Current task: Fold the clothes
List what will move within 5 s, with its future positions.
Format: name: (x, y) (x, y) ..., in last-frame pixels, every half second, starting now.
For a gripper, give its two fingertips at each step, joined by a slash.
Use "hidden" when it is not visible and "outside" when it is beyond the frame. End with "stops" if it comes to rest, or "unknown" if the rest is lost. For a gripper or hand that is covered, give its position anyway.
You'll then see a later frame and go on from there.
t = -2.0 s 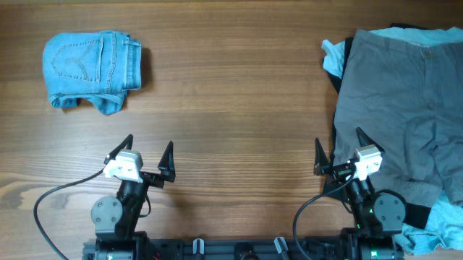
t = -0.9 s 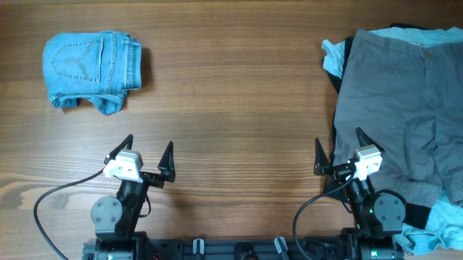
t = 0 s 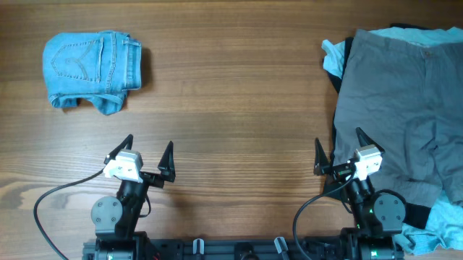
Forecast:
grey shorts: (407, 116) (407, 116) (407, 116) (407, 116) (407, 116) (397, 115) (352, 110) (297, 109) (280, 119) (262, 129) (211, 99)
folded blue denim shorts: (91, 69) (91, 69) (91, 69) (91, 69) (91, 69) (91, 69) (91, 69) (91, 69) (91, 69) (91, 69) (63, 62)
robot's left gripper: (133, 136)/(169, 143) (134, 136)/(170, 143) (142, 129)/(178, 142) (147, 89)/(179, 87) (152, 90)/(183, 89) (154, 90)/(184, 89) (153, 84)/(182, 83) (102, 75)/(139, 74) (180, 92)/(192, 94) (208, 115)/(208, 115) (124, 80)/(124, 80)
robot's right gripper: (316, 142)/(355, 132) (316, 142)/(355, 131) (312, 145)/(347, 130) (296, 105)/(324, 99) (334, 86)/(353, 95) (353, 97)/(354, 97) (389, 67)/(389, 67) (190, 132)/(211, 113) (274, 85)/(305, 83) (274, 89)/(305, 87) (268, 103)/(296, 104)

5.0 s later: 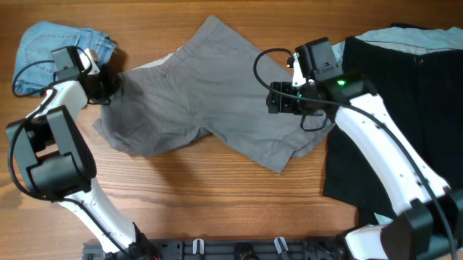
grey shorts: (211, 99) (211, 99) (216, 92) (221, 85) (230, 90) (247, 92) (250, 94) (241, 96) (227, 105) (225, 103) (213, 97)
robot's left gripper: (124, 80)/(124, 80) (147, 71)/(155, 69) (161, 80)/(174, 80) (145, 85)/(161, 84) (142, 85)/(160, 83) (142, 85)/(161, 83) (183, 116)/(198, 114) (190, 144)/(190, 144) (133, 131)/(133, 131) (135, 130)/(135, 130) (108, 106)/(108, 106)
robot's right gripper: (268, 103)/(296, 104) (278, 113)/(278, 113) (309, 46)/(320, 52) (216, 117)/(244, 124) (198, 131)/(199, 131) (229, 85)/(239, 86) (278, 81)/(312, 91) (282, 93)/(316, 101) (259, 151)/(286, 152) (268, 154)/(268, 154) (293, 137)/(295, 137)

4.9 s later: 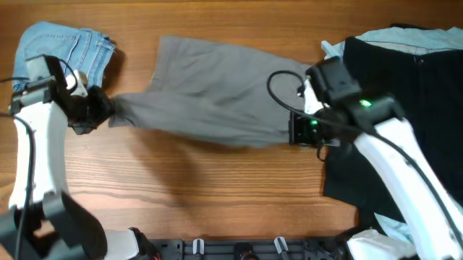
grey shorts: (217, 95) (197, 106) (185, 109) (189, 103) (198, 96) (198, 96) (224, 82) (239, 85) stops
robot's left gripper: (112, 112)/(112, 112) (95, 108)/(98, 106) (93, 111)/(103, 103) (119, 102)/(135, 95) (118, 126)/(138, 117) (140, 139)/(146, 136) (129, 81)/(129, 81) (176, 120)/(192, 117) (200, 145)/(201, 145) (149, 140)/(154, 136) (204, 148)/(215, 144)
robot's right gripper: (291, 140)/(292, 140) (274, 120)/(306, 123) (267, 122)/(285, 127) (298, 16)/(317, 24) (269, 136)/(290, 141) (276, 143)/(287, 144) (317, 33)/(317, 33) (310, 62)/(349, 70) (312, 63)/(351, 71) (303, 96)/(338, 104) (300, 97)/(334, 106)

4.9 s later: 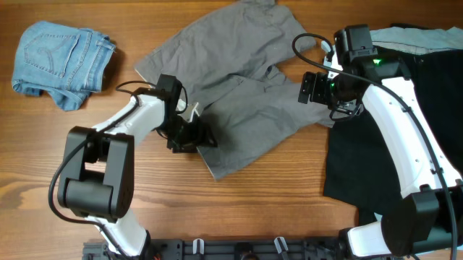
grey shorts: (240, 87) (238, 87) (237, 86) (236, 89) (215, 105) (203, 116) (203, 111) (203, 111) (203, 110) stops
robot's left gripper: (198, 150)/(216, 146) (166, 147)/(166, 147) (172, 144)/(191, 134) (219, 158)/(219, 158) (116, 148)/(117, 148) (114, 149)/(115, 149) (115, 161)/(133, 143) (115, 160)/(133, 142) (115, 160)/(133, 142) (113, 163)/(132, 144) (135, 184)/(152, 164)
robot's right gripper: (300, 98)/(334, 106) (300, 97)/(334, 106) (299, 97)/(333, 105) (299, 97)/(333, 106) (296, 100)/(329, 108) (284, 128)/(295, 130) (301, 96)/(325, 105) (266, 181)/(296, 183) (262, 195)/(285, 201) (280, 186)/(281, 186) (284, 168)/(284, 169)

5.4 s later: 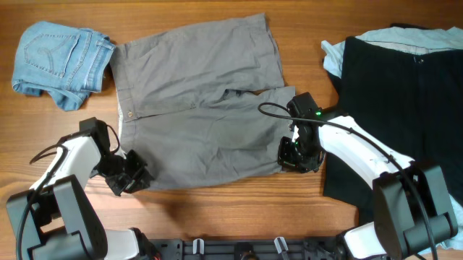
grey shorts: (204, 104) (207, 102) (210, 100) (209, 97) (221, 97) (236, 101) (225, 95) (216, 91) stops
robot's left gripper: (148, 185)/(153, 180) (134, 193)/(147, 174) (137, 188)/(147, 171) (156, 186)/(156, 186) (96, 155)/(96, 155) (166, 142)/(166, 142) (193, 131)/(193, 131) (135, 98)/(141, 92) (178, 167)/(190, 160) (181, 189)/(196, 176) (173, 190)/(173, 190)
robot's right gripper: (284, 168)/(284, 168) (294, 158)/(294, 159) (303, 153)/(303, 154) (303, 153)/(303, 153) (329, 115)/(330, 115) (335, 98)/(336, 99) (332, 100)/(333, 100) (309, 97)/(310, 98) (304, 97)/(305, 98) (304, 97)/(305, 98) (311, 96)/(312, 96)

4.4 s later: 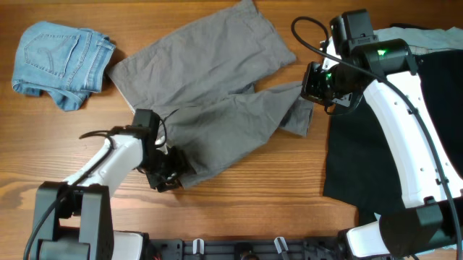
grey shorts: (213, 92) (216, 91) (219, 90) (221, 90) (222, 91) (223, 90) (220, 88) (210, 104) (207, 103) (207, 80) (196, 78)
robot's left gripper: (179, 185)/(195, 173) (186, 187)/(186, 187) (95, 152)/(95, 152) (165, 161)/(191, 142) (208, 186)/(230, 176) (211, 174)/(216, 172) (193, 168)/(193, 167) (166, 184)/(166, 184) (152, 174)/(152, 174) (159, 138)/(159, 138) (108, 133)/(108, 133)
robot's right gripper: (304, 97)/(305, 98) (306, 97)/(307, 97) (311, 57)/(312, 57) (312, 60)/(313, 60) (313, 69)/(314, 69) (313, 72)/(314, 72) (313, 74)/(314, 74) (318, 97)/(319, 97) (309, 59)/(310, 59) (289, 23)/(290, 23) (253, 15)/(254, 15)

